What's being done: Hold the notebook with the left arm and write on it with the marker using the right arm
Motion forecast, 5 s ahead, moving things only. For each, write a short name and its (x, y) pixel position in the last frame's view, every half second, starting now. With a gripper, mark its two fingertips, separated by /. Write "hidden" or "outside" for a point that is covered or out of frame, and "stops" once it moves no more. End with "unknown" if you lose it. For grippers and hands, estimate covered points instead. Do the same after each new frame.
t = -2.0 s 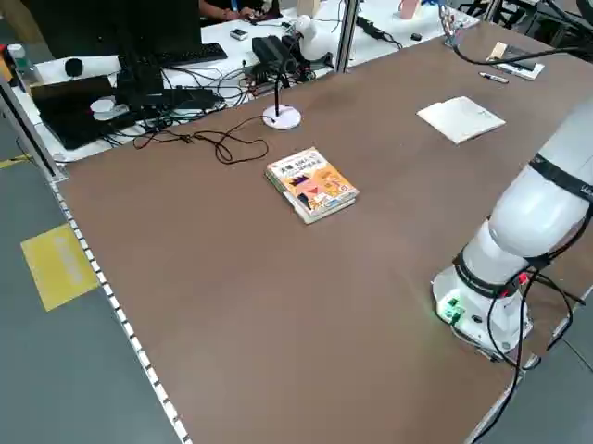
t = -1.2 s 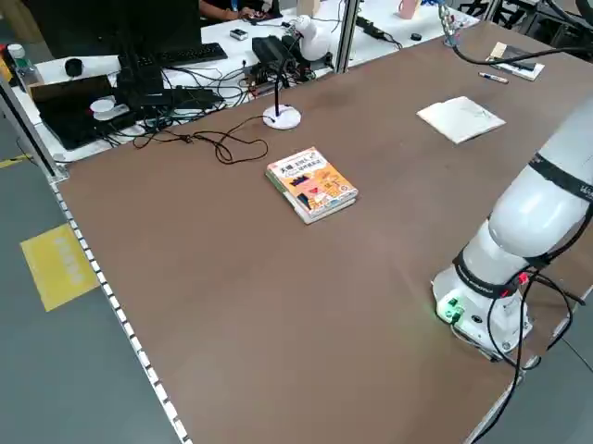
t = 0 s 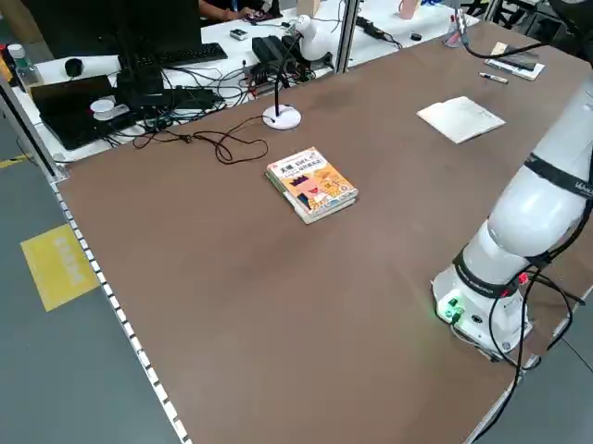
left gripper: outside outside (447, 29)/(462, 23) (445, 38)/(460, 33) (441, 54)/(457, 48) (438, 70)/(454, 64) (437, 81)/(453, 75) (438, 88)/(454, 82) (439, 97)/(455, 90) (438, 107)/(453, 101) (439, 115)/(455, 109)

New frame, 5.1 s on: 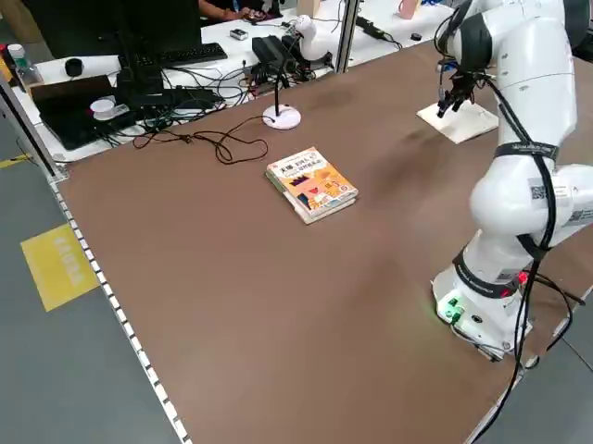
left gripper: (439, 117)/(455, 111) (435, 119)/(451, 114) (431, 121)/(447, 115) (427, 123)/(444, 116) (423, 125)/(440, 119) (420, 127)/(436, 121) stops

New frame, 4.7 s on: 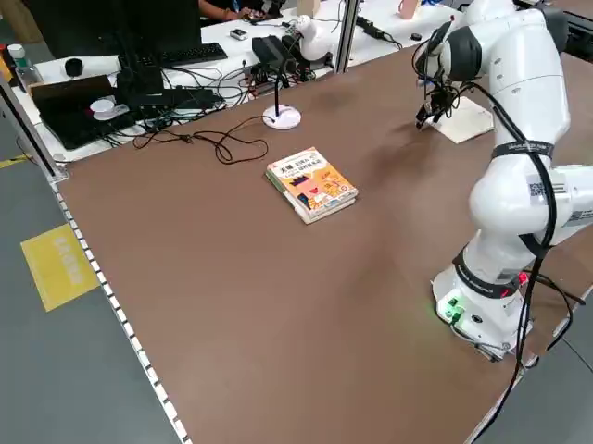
right gripper: outside outside (505, 51)/(517, 60) (499, 61)/(511, 70) (496, 66)/(507, 76) (494, 70)/(504, 79) (493, 72)/(502, 80) stops

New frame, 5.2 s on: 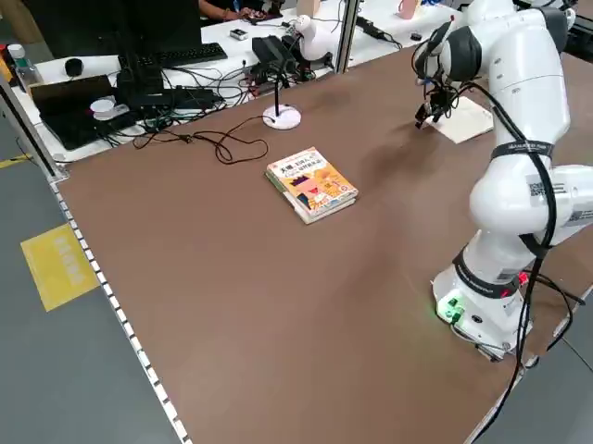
right gripper: (494, 76)/(498, 80) (494, 72)/(498, 76) (494, 68)/(498, 72) (492, 68)/(496, 71) (490, 70)/(494, 73) (488, 73)/(492, 77) (486, 78)/(490, 81) (485, 82)/(489, 86) (484, 86)/(488, 90) stops

